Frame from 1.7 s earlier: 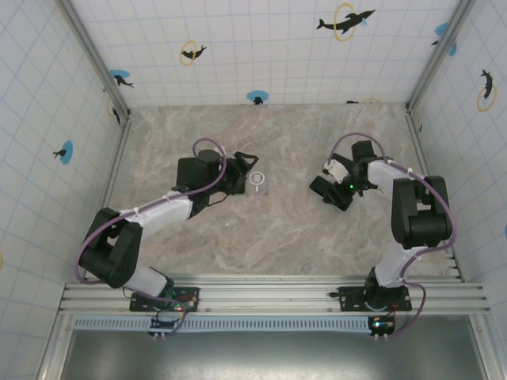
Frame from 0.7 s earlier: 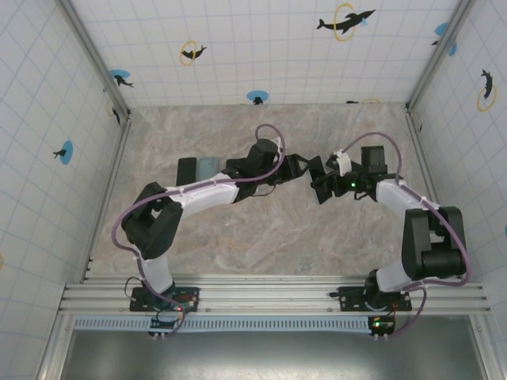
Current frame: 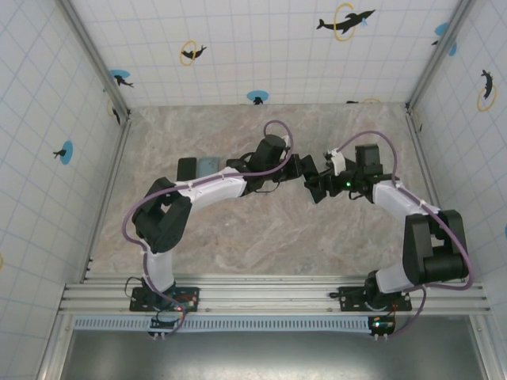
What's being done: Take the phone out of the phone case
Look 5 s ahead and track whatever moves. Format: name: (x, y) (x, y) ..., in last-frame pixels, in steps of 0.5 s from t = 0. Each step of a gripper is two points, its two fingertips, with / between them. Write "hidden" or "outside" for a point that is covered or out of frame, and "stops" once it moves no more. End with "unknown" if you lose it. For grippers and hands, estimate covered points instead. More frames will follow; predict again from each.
black smartphone: (313, 179) (308, 165) (303, 151) (303, 142) (302, 138) (300, 135) (302, 136) (302, 138) (296, 132) stops
light blue phone case: (313, 179) (308, 165) (303, 151) (303, 142) (302, 139) (300, 135) (302, 136) (302, 138) (296, 133) stops
robot's left gripper: (306, 168)/(308, 167) (301, 161)/(303, 161) (286, 140)/(288, 139) (289, 132)/(290, 130) (289, 130)/(290, 128) (287, 127)/(287, 126) (297, 132)/(297, 130) (282, 126)/(282, 124) stops
robot's right gripper: (304, 183)/(316, 176) (308, 181)/(322, 173) (314, 174)/(322, 174) (312, 164)/(314, 167) (312, 160)/(312, 161) (310, 157)/(311, 158) (308, 166)/(308, 166) (308, 165)/(310, 164) (308, 159)/(308, 159) (305, 156)/(305, 156) (303, 156)/(303, 156)

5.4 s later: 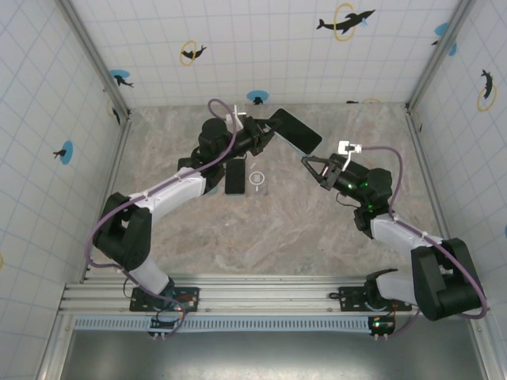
black smartphone: (295, 131) (287, 143) (279, 155) (274, 163) (272, 169) (269, 175) (269, 176) (268, 176) (268, 176) (271, 168) (273, 161)
light blue phone case: (295, 132) (287, 143) (279, 155) (274, 163) (272, 169) (269, 175) (269, 176) (268, 176) (268, 176) (271, 168) (273, 161)
robot's left gripper: (282, 124)/(282, 123) (279, 124)/(280, 123) (271, 138)/(271, 139) (268, 153)/(268, 154) (265, 160)/(265, 161) (265, 161)/(265, 162) (265, 162)/(265, 164) (264, 162)/(264, 163) (263, 161)/(263, 162) (264, 156)/(264, 157) (263, 146)/(263, 146)
robot's right gripper: (303, 158)/(304, 158) (307, 160)/(308, 159) (302, 179)/(305, 171) (289, 192)/(290, 184) (285, 195)/(285, 190) (282, 200)/(282, 196) (282, 201)/(282, 198) (280, 196)/(280, 193) (277, 193)/(277, 187) (279, 185)/(280, 179) (284, 177)/(285, 175)

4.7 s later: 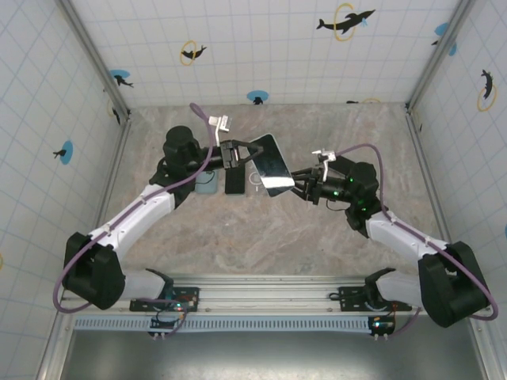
black smartphone: (272, 165) (274, 158) (273, 156) (283, 145) (297, 131) (297, 131) (297, 130) (297, 129) (296, 128) (298, 131) (286, 138)
light blue phone case: (272, 165) (274, 158) (273, 156) (283, 146) (297, 132) (297, 133) (297, 132) (297, 132) (298, 132) (305, 139) (318, 148)
robot's left gripper: (262, 149)/(262, 149) (263, 143)/(263, 143) (261, 140)/(263, 134) (258, 143)/(261, 133) (278, 162)/(280, 150) (291, 156)/(292, 145) (294, 156)/(294, 145) (294, 152)/(295, 143) (295, 144)/(295, 142) (297, 146)/(297, 145) (283, 154)/(283, 152)
robot's right gripper: (281, 181)/(282, 177) (284, 172)/(284, 172) (284, 169)/(284, 169) (292, 157)/(292, 157) (302, 146)/(302, 146) (301, 146)/(301, 147) (300, 147)/(300, 147) (298, 147)/(298, 148) (299, 147)/(300, 147) (308, 152)/(308, 153) (320, 157)/(320, 158)

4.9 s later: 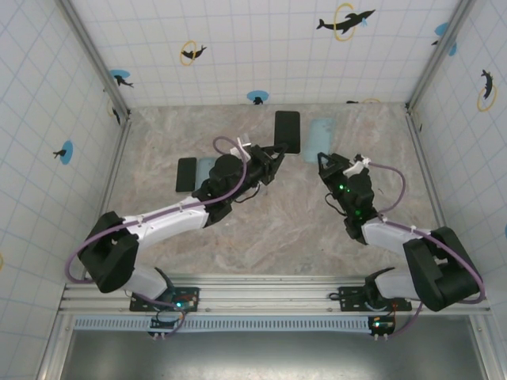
black smartphone: (288, 132) (282, 155) (281, 171) (285, 173) (284, 176) stops
light blue phone case: (319, 141) (315, 168) (313, 177) (312, 181) (310, 181) (307, 178) stops
robot's left gripper: (287, 147)/(287, 146) (281, 167)/(281, 165) (278, 186)/(279, 185) (285, 182)/(285, 180) (283, 190)/(285, 182) (280, 196)/(284, 186) (278, 198)/(282, 187) (278, 196)/(282, 185) (277, 195)/(282, 183) (275, 190)/(285, 175) (274, 180)/(287, 166)
robot's right gripper: (320, 154)/(321, 155) (316, 180)/(317, 181) (316, 188)/(317, 189) (316, 190)/(316, 191) (314, 189)/(314, 190) (310, 185)/(311, 186) (309, 188)/(310, 189) (308, 187)/(311, 190) (304, 184)/(312, 189) (303, 178)/(319, 181) (327, 167)/(347, 162)

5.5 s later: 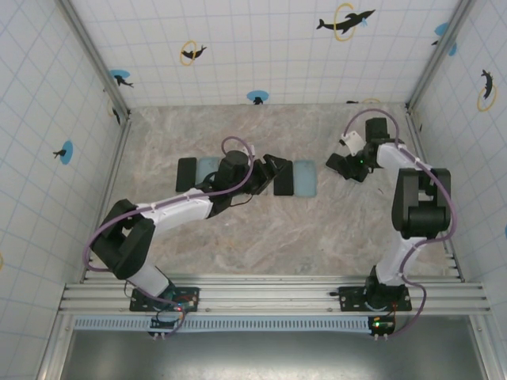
black smartphone in pale case: (347, 167) (347, 167) (347, 167) (345, 169) (349, 173) (334, 167) (318, 165) (310, 169) (305, 159) (296, 132) (303, 126)
robot's left gripper: (273, 176)/(286, 162) (269, 177)/(282, 163) (269, 177)/(282, 163) (270, 181)/(283, 166) (273, 178)/(285, 164) (280, 170)/(293, 157) (291, 160)/(302, 154) (299, 158)/(301, 157) (294, 155)/(296, 154) (278, 127)/(279, 125) (286, 125)/(286, 123)
robot's right gripper: (338, 170)/(359, 157) (336, 174)/(353, 160) (337, 176)/(352, 161) (339, 176)/(351, 164) (340, 178)/(353, 166) (335, 169)/(349, 157) (312, 175)/(323, 158) (305, 180)/(315, 163) (304, 176)/(318, 155) (329, 146)/(344, 146) (319, 142)/(321, 150)

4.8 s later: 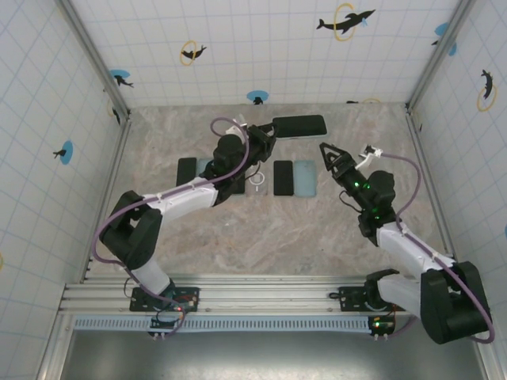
black smartphone in pale case: (299, 127) (309, 125) (311, 124) (312, 126) (312, 125) (320, 126) (305, 144) (295, 155) (292, 162) (290, 159) (284, 126)
robot's left gripper: (280, 125)/(280, 123) (290, 125)/(290, 123) (290, 125)/(290, 123) (291, 126)/(291, 124) (291, 126)/(291, 124) (287, 133)/(291, 122) (285, 116)/(297, 119) (291, 139)/(296, 145) (293, 150)/(294, 152) (290, 147)/(291, 148) (276, 116)/(278, 115)
robot's right gripper: (323, 144)/(328, 153) (315, 140)/(315, 146) (315, 135)/(314, 140) (314, 131)/(313, 133) (313, 131)/(313, 133) (320, 132)/(320, 133) (308, 147)/(309, 146) (300, 161)/(300, 160) (297, 166)/(297, 165) (297, 166)/(297, 155) (304, 164)/(308, 160)

